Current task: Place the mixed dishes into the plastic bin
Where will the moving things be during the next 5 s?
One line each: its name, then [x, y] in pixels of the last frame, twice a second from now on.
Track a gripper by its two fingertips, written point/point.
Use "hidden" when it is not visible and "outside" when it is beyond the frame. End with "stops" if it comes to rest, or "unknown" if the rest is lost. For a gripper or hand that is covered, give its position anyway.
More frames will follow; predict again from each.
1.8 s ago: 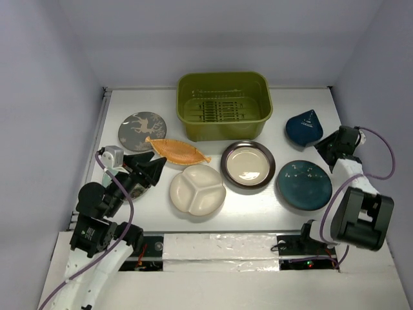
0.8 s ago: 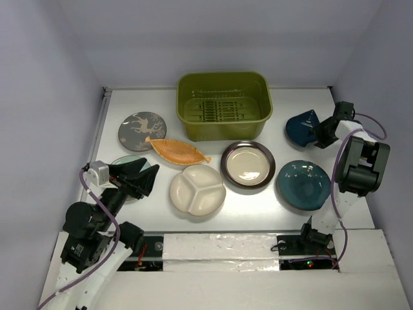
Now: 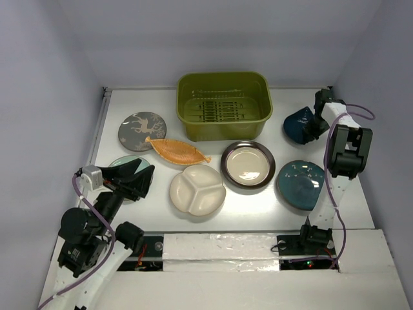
dark blue leaf-shaped dish: [299, 125] [301, 127] [304, 119] [279, 101] [237, 80] [223, 92] [219, 104] stops
robot's left gripper: [141, 158]/[153, 164] [141, 158]/[153, 164] [144, 157]/[156, 163] [148, 156]/[160, 161] [150, 155]/[162, 160] [151, 154]/[163, 158] [151, 154]/[163, 158] [151, 154]/[163, 158] [155, 155]/[159, 157] [152, 154]/[158, 155] [151, 153]/[160, 155]
robot's right gripper: [307, 141]/[308, 143] [309, 140]/[310, 140] [323, 123]/[323, 123] [302, 103]/[302, 103] [256, 82]/[256, 82] [238, 87]/[238, 87] [235, 97]/[235, 97] [234, 97]/[234, 97] [246, 113]/[249, 114] [223, 186]/[234, 188] [214, 197]/[223, 199]

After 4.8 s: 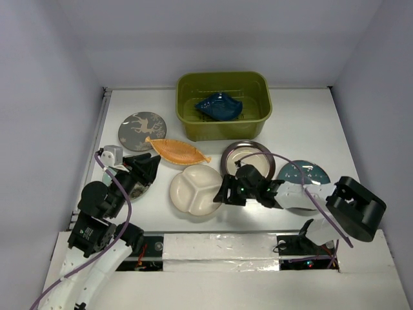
cream divided plate: [198, 190] [198, 192] [206, 191] [207, 146] [215, 85] [223, 97] [224, 101] [230, 105] [236, 108] stops
robot's left gripper: [151, 153]/[160, 155] [151, 152]/[160, 154] [150, 152]/[159, 153] [148, 152]/[157, 153] [148, 152]/[157, 154] [147, 152]/[156, 154] [147, 152]/[156, 154] [147, 152]/[156, 154] [147, 151]/[149, 151] [137, 149]/[140, 149] [135, 150]/[142, 150]
robot's right gripper: [214, 199]/[225, 202] [215, 197]/[217, 198] [230, 202]/[231, 202] [228, 141]/[230, 141] [237, 87]/[239, 88] [244, 104]/[245, 105] [239, 101]/[245, 105] [243, 85]/[255, 92] [212, 104]/[212, 104] [155, 176]/[162, 177] [145, 178]/[152, 180]

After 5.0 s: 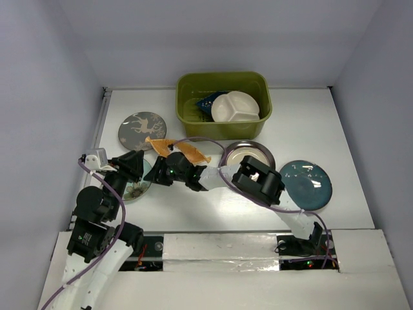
mint green flower plate: [128, 178] [127, 178] [136, 180] [165, 118] [217, 92] [219, 102] [218, 105] [219, 108] stops
robot's left gripper: [135, 150]/[142, 150] [135, 150]/[142, 150] [131, 151]/[138, 150] [124, 151]/[131, 150] stops
robot's right gripper: [145, 178]/[152, 180] [147, 178]/[147, 178] [156, 177]/[156, 177] [190, 117]/[190, 117] [235, 92]/[235, 92] [237, 102]/[237, 102] [236, 97]/[245, 102] [250, 91]/[250, 91] [210, 144]/[217, 144] [202, 153]/[211, 152] [190, 166]/[196, 165]

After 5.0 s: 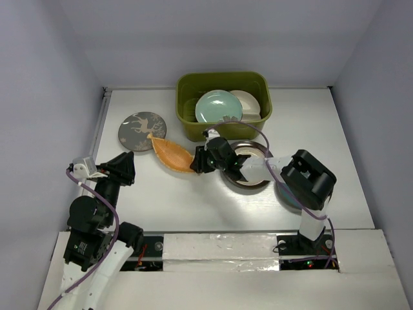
orange boat-shaped wicker dish: [175, 154] [173, 159] [173, 156] [182, 119] [216, 89] [218, 105] [217, 117] stops
robot's left gripper: [126, 152]/[132, 151] [127, 152]/[132, 151] [127, 152]/[132, 151] [126, 152]/[132, 151] [126, 152]/[131, 151] [125, 152]/[133, 151] [128, 150]/[136, 148] [150, 145]/[151, 144] [138, 149]/[143, 141] [133, 158]/[137, 149] [138, 149]/[140, 142]
robot's right gripper: [190, 167]/[196, 165] [187, 174]/[193, 173] [193, 174]/[193, 174] [209, 125]/[210, 125] [235, 103]/[235, 103] [237, 111]/[238, 111] [234, 101]/[247, 102] [232, 120]/[232, 120] [226, 144]/[233, 141] [224, 148]/[231, 144] [226, 148]/[232, 144]

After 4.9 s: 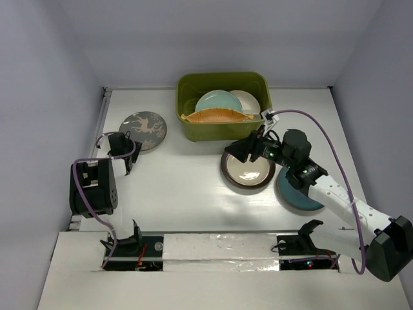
grey reindeer plate: [143, 131] [144, 128] [143, 133] [135, 133] [131, 102] [204, 97] [219, 100] [223, 99] [222, 103] stops
robot's left gripper: [137, 150]/[139, 143] [138, 146]/[139, 144] [132, 145]/[133, 144] [124, 148]/[124, 146] [117, 122]/[117, 120] [175, 95]/[176, 94] [195, 87]/[196, 86] [201, 86]/[202, 85] [197, 95]/[201, 90] [183, 81]/[189, 77] [214, 147]/[216, 147]
robot's right gripper: [225, 148]/[231, 144] [227, 148]/[233, 143] [227, 147]/[233, 144] [229, 147]/[235, 144] [231, 146]/[237, 142] [235, 143]/[243, 141] [236, 143]/[243, 141] [236, 143]/[243, 141] [236, 143]/[244, 141] [243, 141]/[244, 140] [251, 139]/[251, 139]

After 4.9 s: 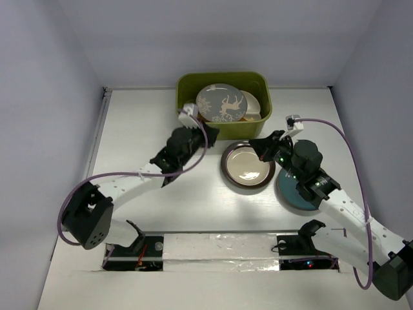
cream plate with dark metallic rim: [248, 165] [248, 165] [248, 165] [248, 165] [242, 169] [236, 170] [229, 133] [228, 87] [223, 96] [219, 100] [215, 103]
robot's left gripper: [216, 128]/[217, 128] [211, 166]/[219, 165] [220, 167]/[227, 166] [225, 166]/[230, 165] [222, 166]/[224, 166] [211, 166]/[213, 166] [203, 130]/[205, 130] [204, 85]/[206, 84] [202, 93]/[204, 93] [194, 93]/[205, 87] [191, 78]/[193, 78]
robot's right gripper: [250, 139]/[250, 139] [251, 137]/[255, 137] [250, 137]/[253, 137] [249, 137]/[253, 137] [250, 138]/[253, 139] [265, 134]/[268, 134] [267, 138]/[270, 138] [262, 140]/[265, 140] stops

